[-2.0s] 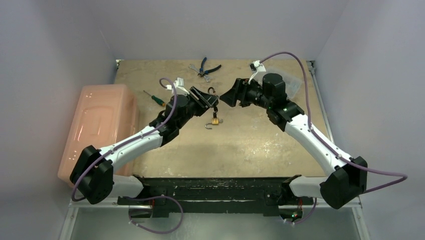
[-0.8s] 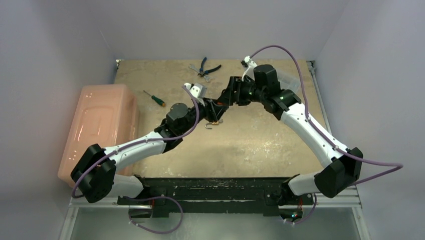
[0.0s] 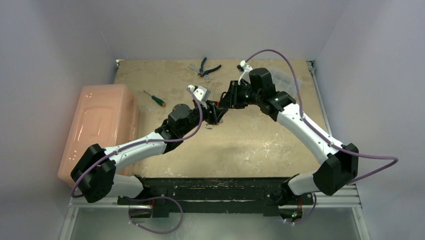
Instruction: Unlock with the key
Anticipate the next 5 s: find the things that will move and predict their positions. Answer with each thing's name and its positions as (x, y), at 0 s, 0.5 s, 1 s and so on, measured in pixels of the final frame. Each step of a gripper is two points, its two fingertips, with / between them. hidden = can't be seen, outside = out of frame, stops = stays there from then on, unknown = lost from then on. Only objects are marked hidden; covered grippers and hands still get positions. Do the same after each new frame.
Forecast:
orange padlock with black shackle: (221, 102) (226, 102) (234, 109) (231, 115) (230, 115) (230, 114) (229, 111) (229, 107) stops
black-headed keys on a ring: (218, 117) (220, 117) (228, 123) (226, 129) (224, 130) (223, 130) (223, 127) (223, 125) (222, 123) stops
robot's left gripper: (220, 104)/(227, 108) (216, 97)/(230, 110) (226, 103)/(230, 121) (231, 114)/(230, 127) (232, 116)/(231, 124) (233, 116)/(232, 125) (233, 118)/(233, 122) (229, 110)/(230, 113) (229, 112)/(230, 115) (227, 110)/(229, 113) (226, 110)/(228, 113)
robot's right gripper: (220, 104)/(223, 103) (225, 103)/(228, 102) (233, 110)/(236, 107) (230, 118)/(232, 114) (229, 118)/(230, 115) (230, 118)/(231, 115) (230, 118)/(232, 113) (231, 119)/(236, 106) (236, 102)/(244, 96) (233, 94)/(240, 93) (226, 99)/(233, 100)

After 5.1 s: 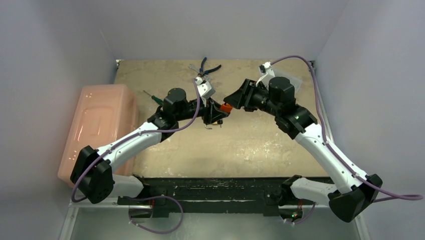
orange padlock with black shackle: (227, 106) (227, 107) (229, 108) (229, 111) (229, 114) (231, 116) (235, 117) (229, 123) (223, 130) (224, 134) (224, 134)
black-headed keys on a ring: (220, 121) (221, 122) (222, 124) (224, 126) (225, 129) (227, 130) (232, 129) (225, 134) (218, 140) (217, 144) (217, 145)
robot's left gripper: (226, 110)/(228, 113) (226, 110)/(228, 114) (228, 111)/(229, 115) (229, 112)/(230, 116) (232, 117)/(232, 121) (232, 119)/(232, 122) (231, 110)/(232, 126) (210, 87)/(222, 104) (204, 82)/(219, 97) stops
robot's right gripper: (225, 99)/(233, 100) (222, 98)/(229, 99) (213, 99)/(220, 99) (217, 102)/(222, 100) (219, 107)/(223, 104) (221, 109)/(222, 108) (226, 106)/(227, 105) (224, 114)/(225, 114) (211, 125)/(212, 124) (215, 131)/(215, 131) (216, 127)/(222, 128)

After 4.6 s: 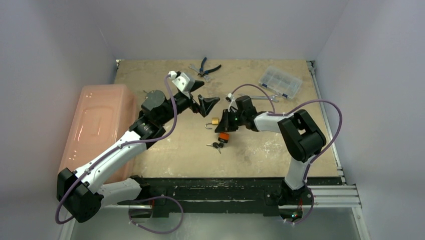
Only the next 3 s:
robot's left gripper: (204, 83)/(219, 97) (205, 84)/(220, 98) (206, 84)/(220, 98) (206, 84)/(220, 98) (199, 83)/(216, 94) (184, 83)/(204, 88) (183, 83)/(203, 88)
robot's right gripper: (216, 131)/(217, 131) (216, 126)/(223, 127) (223, 125)/(233, 125) (228, 116)/(240, 116) (231, 102)/(248, 99) (250, 95)/(268, 97) (279, 95)/(296, 103)

